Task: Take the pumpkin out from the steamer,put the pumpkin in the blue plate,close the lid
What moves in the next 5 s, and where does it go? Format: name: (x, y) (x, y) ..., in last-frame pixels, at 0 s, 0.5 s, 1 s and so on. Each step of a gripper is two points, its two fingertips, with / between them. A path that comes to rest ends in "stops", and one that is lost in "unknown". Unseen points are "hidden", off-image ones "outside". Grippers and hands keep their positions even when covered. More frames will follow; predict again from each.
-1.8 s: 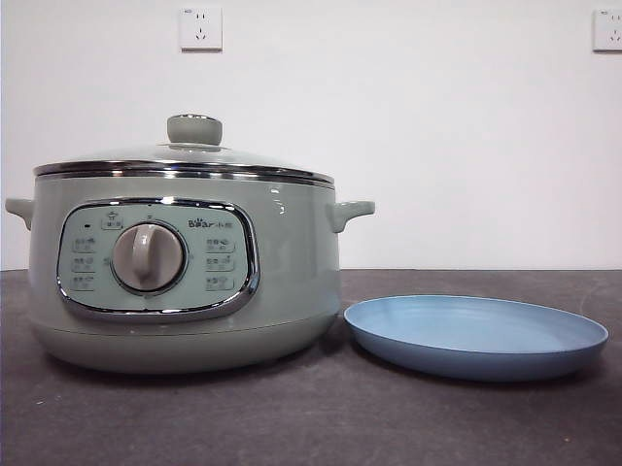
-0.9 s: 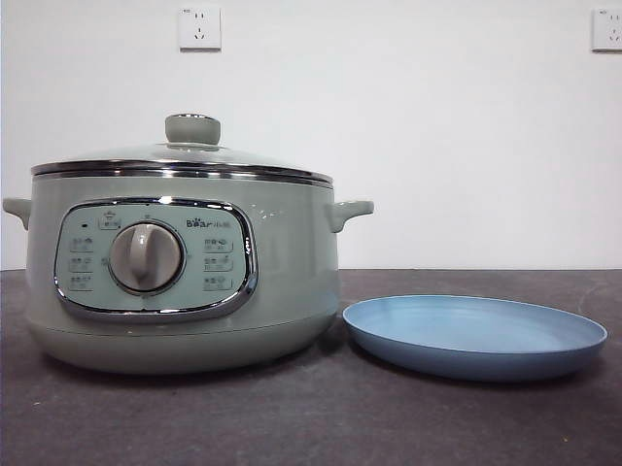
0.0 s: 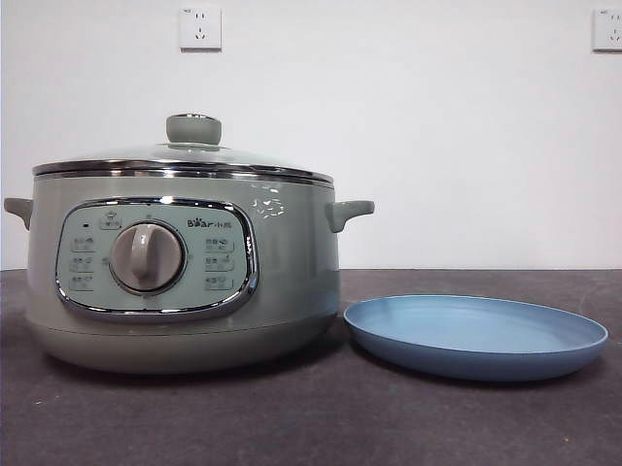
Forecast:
glass steamer lid: (184, 155) (184, 155) (184, 155) (184, 155) (184, 155) (181, 146) (157, 63) hidden hidden hidden hidden
left gripper: outside outside (138, 49)/(191, 11) (159, 107)/(222, 88) (173, 141)/(231, 139) (171, 129)/(223, 131) (144, 38)/(199, 39) outside outside outside outside
right gripper: outside outside outside outside outside outside (546, 0)/(581, 11) (342, 8)/(395, 66) (158, 127)/(247, 148) (185, 100)/(270, 112) (264, 71)/(343, 64)

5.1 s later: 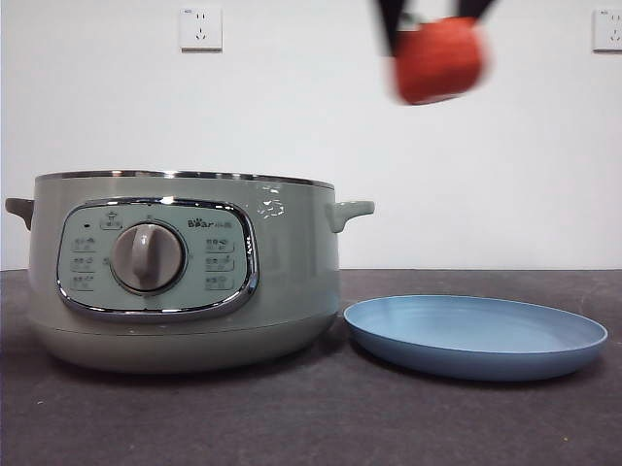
glass steamer lid: hidden (107, 2) (113, 2) (109, 4) (140, 66) (177, 133) (184, 155) stops
orange toy pumpkin: (438, 59) (507, 171) (475, 309) stops
left gripper: outside outside outside outside (131, 51)/(188, 53) (169, 115)/(222, 118) (176, 141)/(230, 143) (172, 142)/(229, 143) (158, 121)/(218, 118) (132, 53)/(166, 44) outside
right gripper: (394, 56)/(466, 24) (457, 171)/(537, 146) (427, 300)/(507, 282) (415, 276)/(510, 267) (430, 107)/(528, 120) (461, 18)/(562, 39) (467, 9)/(568, 31) (468, 11)/(571, 32) (477, 10)/(577, 27) (496, 0)/(584, 2) (503, 0)/(583, 6)

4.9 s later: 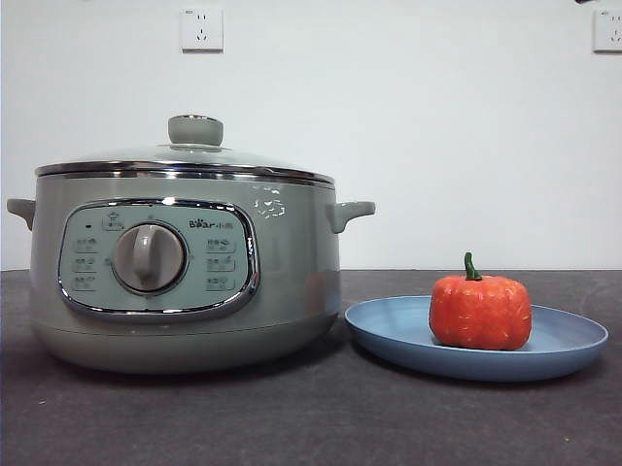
right gripper: (496, 0)/(578, 2) (531, 0)/(601, 22) (544, 0)/(611, 30) (544, 0)/(611, 30) (545, 0)/(611, 32) (548, 0)/(614, 37) (549, 0)/(615, 39) outside outside outside outside

